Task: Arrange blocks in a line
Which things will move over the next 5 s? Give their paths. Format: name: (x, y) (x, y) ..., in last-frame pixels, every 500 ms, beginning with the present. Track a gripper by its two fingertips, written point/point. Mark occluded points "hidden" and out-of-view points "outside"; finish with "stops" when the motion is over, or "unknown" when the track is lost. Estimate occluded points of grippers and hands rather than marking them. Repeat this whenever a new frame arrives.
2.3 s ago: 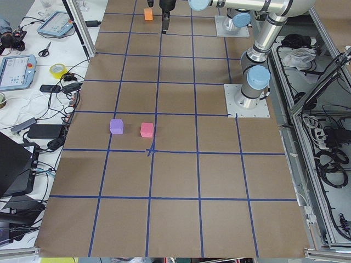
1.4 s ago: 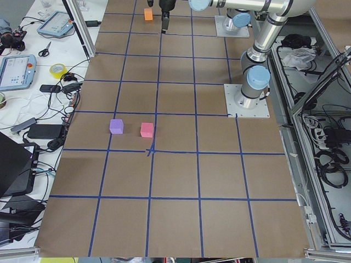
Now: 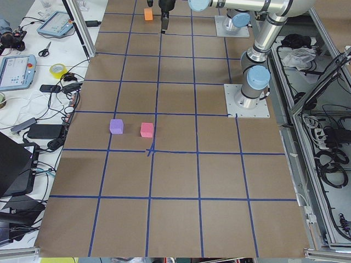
robot's right gripper: outside outside outside outside outside (149, 6)/outside (147, 13)/(145, 6) (148, 15)/(146, 9) (148, 17)/(146, 11) (149, 19)/(147, 13) (148, 18)/(147, 14)

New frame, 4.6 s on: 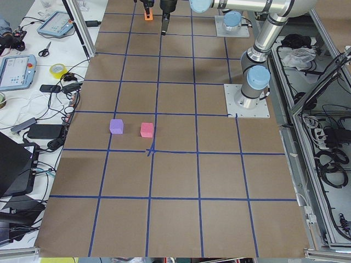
orange block: (148, 14) (147, 16) (145, 19) (144, 21) (144, 34) (142, 41) (141, 48) (139, 54) stops
robot's right gripper: (149, 19)/(147, 14) (147, 16)/(146, 12) (145, 14)/(145, 10) (143, 25)/(144, 20) (143, 38)/(144, 34) (140, 51)/(140, 46) (138, 57)/(139, 52) (139, 59)/(139, 54) (139, 60)/(139, 53) (138, 56)/(139, 48) (140, 30)/(141, 23)

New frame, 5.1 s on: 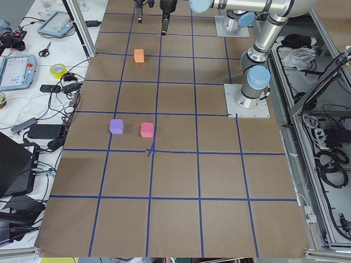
orange block: (139, 55) (139, 55) (139, 55) (139, 55) (139, 55) (139, 55) (136, 59) (130, 74) (124, 89) (127, 102) (130, 115)
robot's left gripper: (163, 35)/(164, 24) (155, 34)/(157, 22) (143, 40)/(144, 28) (142, 49)/(142, 38) (140, 56)/(140, 46) (138, 60)/(138, 50) (136, 60)/(137, 54) (126, 72)/(127, 65) (121, 98)/(123, 90) (123, 121)/(125, 113) (126, 128)/(129, 119)
robot's right gripper: (140, 27)/(141, 20) outside outside outside outside outside stops

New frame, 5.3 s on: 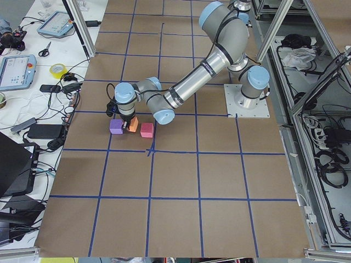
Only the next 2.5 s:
robot's left gripper: (128, 129)/(131, 120) (129, 133)/(131, 124) (133, 134)/(134, 125) (132, 128)/(134, 116) (143, 82)/(145, 69) (159, 42)/(158, 30)

